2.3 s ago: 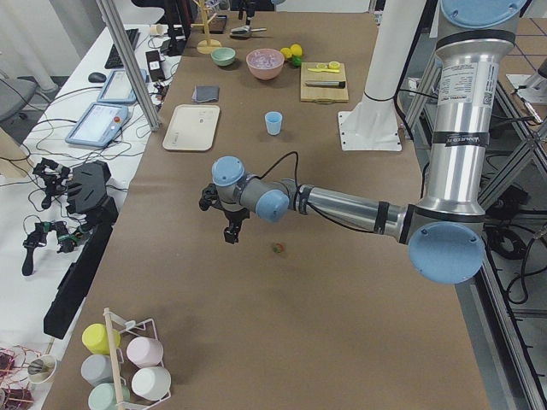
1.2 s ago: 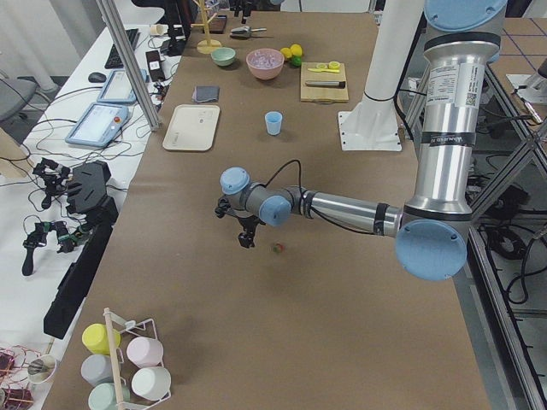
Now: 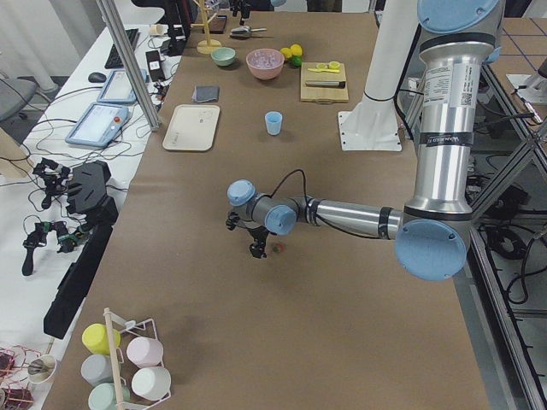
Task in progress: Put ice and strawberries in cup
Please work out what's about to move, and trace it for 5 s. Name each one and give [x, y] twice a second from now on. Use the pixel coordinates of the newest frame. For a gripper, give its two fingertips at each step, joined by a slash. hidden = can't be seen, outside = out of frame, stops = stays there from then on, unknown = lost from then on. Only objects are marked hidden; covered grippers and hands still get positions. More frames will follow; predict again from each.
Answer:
small red strawberry: [277, 248] [277, 248] [277, 248] [277, 248] [275, 247] [265, 238] [253, 225] [234, 196] hidden hidden hidden
robot's left gripper: [264, 257]/[274, 237] [269, 258]/[277, 238] [272, 260]/[280, 241] [274, 255]/[278, 245] [275, 255]/[278, 247] [270, 250]/[273, 242] [250, 233]/[253, 226] [229, 198]/[233, 191] [226, 154]/[231, 148] [234, 125]/[239, 119] [248, 114]/[253, 109]

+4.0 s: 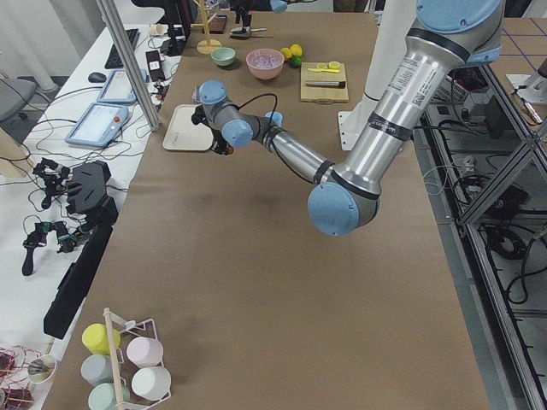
robot's left gripper: [226, 154]/[231, 148] [234, 125]/[239, 120] [248, 114]/[253, 109] [263, 112]/[268, 108] [267, 116]/[272, 112] [267, 118]/[274, 111] [266, 117]/[277, 105] [251, 117]/[264, 102] [230, 122]/[243, 107] [207, 133]/[222, 116] [187, 146]/[202, 128]
robot's right gripper: [243, 34]/[237, 26] [243, 35]/[238, 26] [244, 35]/[239, 27] [244, 35]/[239, 27] [243, 35]/[239, 27] [243, 35]/[239, 26] [243, 35]/[239, 26] [244, 34]/[239, 25] [244, 27]/[240, 19] [244, 16]/[240, 8] [245, 8]/outside

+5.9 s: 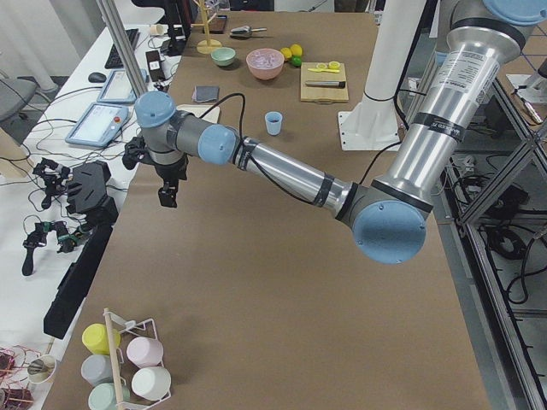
robot's left gripper: [173, 205]/[183, 180] [181, 252]/[188, 227] [192, 278]/[198, 252] [196, 276]/[201, 250] [197, 271]/[202, 245] [196, 268]/[202, 242] [194, 266]/[201, 241] [195, 260]/[203, 236] [190, 255]/[198, 232] [187, 254]/[196, 231] [185, 254]/[194, 229]
robot's right gripper: [244, 8]/outside [244, 11]/[240, 1] [244, 13]/[239, 3] [244, 14]/[239, 4] [244, 15]/[240, 5] [245, 14]/[241, 5] [245, 15]/[241, 5] [244, 16]/[241, 6] [242, 21]/[239, 11] stops

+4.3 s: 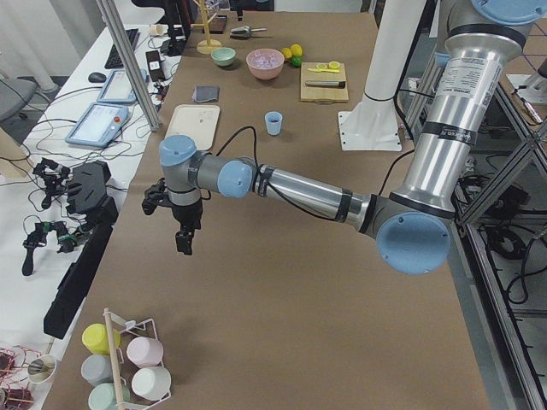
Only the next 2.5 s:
robot's left gripper: [188, 254]/[197, 231] [186, 254]/[195, 230] [185, 254]/[194, 230] [187, 256]/[195, 232] [187, 257]/[195, 233] [192, 272]/[198, 246]
robot's right gripper: [240, 23]/[237, 12] [241, 25]/[239, 15] [242, 24]/[240, 14] [245, 21]/[243, 11] [251, 20]/[249, 12] [252, 19]/[250, 10]

